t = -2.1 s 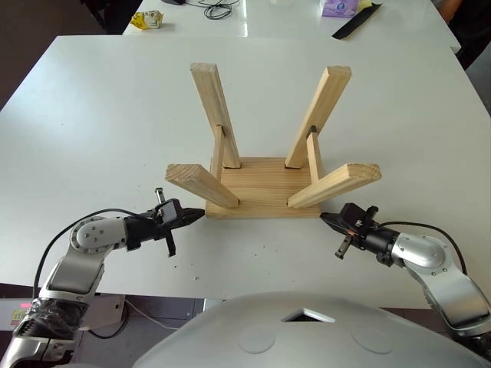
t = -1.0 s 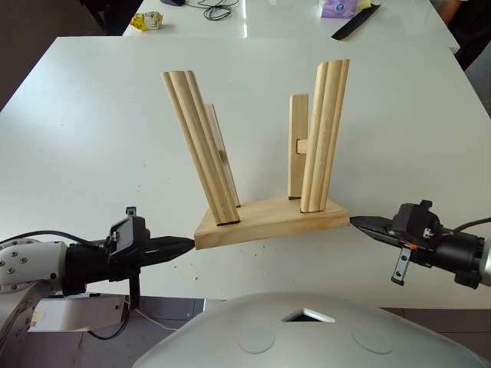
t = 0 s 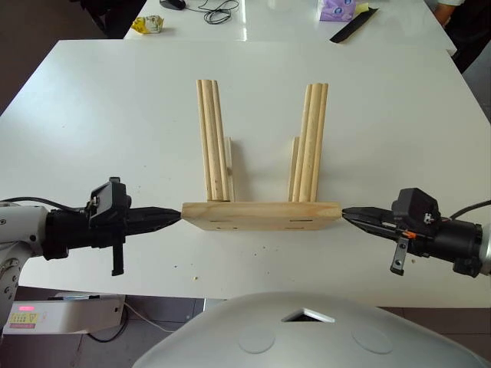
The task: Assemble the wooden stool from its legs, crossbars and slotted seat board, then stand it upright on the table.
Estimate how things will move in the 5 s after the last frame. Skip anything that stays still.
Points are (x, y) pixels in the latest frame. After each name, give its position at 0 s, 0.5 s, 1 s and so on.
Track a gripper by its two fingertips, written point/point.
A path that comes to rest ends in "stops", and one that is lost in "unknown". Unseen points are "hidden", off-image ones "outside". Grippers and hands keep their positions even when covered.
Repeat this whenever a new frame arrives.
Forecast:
wooden stool: (262, 169) (262, 169) (263, 169) (266, 167) (266, 161) (266, 161) (267, 161) (263, 161) (261, 161) (261, 162) (272, 160)
left gripper: (181, 214)/(181, 218) (181, 218)/(183, 228) (185, 221)/(188, 236) (205, 220)/(209, 237) (207, 213)/(210, 231) (203, 209)/(207, 226) (212, 209)/(216, 226) (213, 209)/(217, 225) (211, 210)/(215, 225) (210, 210)/(213, 223) (212, 207)/(215, 220)
right gripper: (342, 211)/(342, 215) (341, 217)/(338, 231) (338, 223)/(332, 244) (326, 218)/(318, 238) (322, 214)/(315, 234) (322, 214)/(315, 234) (323, 215)/(316, 236) (323, 209)/(317, 229) (320, 205)/(314, 226) (314, 213)/(308, 231) (319, 215)/(314, 228)

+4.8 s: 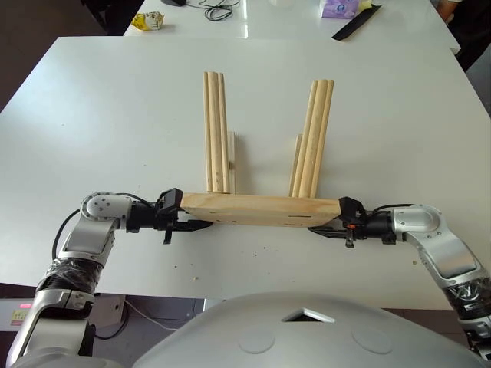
wooden stool: (263, 163) (283, 159) (293, 168) (289, 175) (284, 182) (279, 182) (281, 171) (294, 166) (296, 168) (294, 168) (293, 136)
left gripper: (210, 210)/(213, 223) (213, 206)/(216, 220) (207, 217)/(209, 232) (198, 218)/(197, 226) (188, 218)/(185, 220) (183, 210)/(179, 206) (191, 199)/(187, 195) (181, 196)/(181, 196) (188, 239)/(187, 256) (215, 249)/(219, 265) (239, 217)/(244, 222)
right gripper: (313, 215)/(308, 228) (331, 218)/(326, 232) (358, 230)/(352, 245) (367, 235)/(365, 242) (375, 241)/(378, 239) (376, 237)/(381, 230) (363, 208)/(369, 206) (388, 201)/(404, 197) (374, 239)/(387, 253) (334, 257)/(335, 270) (316, 217)/(312, 221)

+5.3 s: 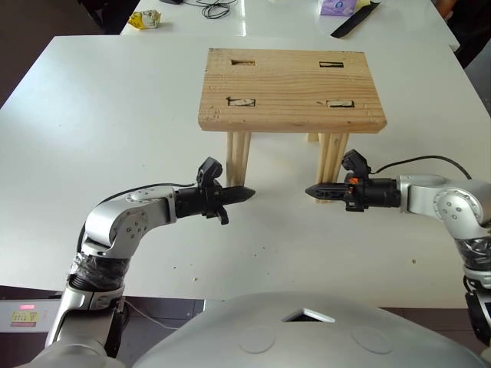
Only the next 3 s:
wooden stool: (290, 112) (280, 87) stops
left gripper: (251, 191)/(255, 192) (246, 162)/(251, 163) (202, 150)/(206, 150) (185, 137)/(189, 136) (191, 128)/(194, 127) (187, 125)/(189, 123) (195, 127)/(198, 126)
right gripper: (308, 189)/(305, 191) (307, 164)/(303, 166) (342, 152)/(339, 153) (359, 138)/(356, 138) (362, 129)/(358, 128) (368, 125)/(361, 125) (366, 123)/(351, 124)

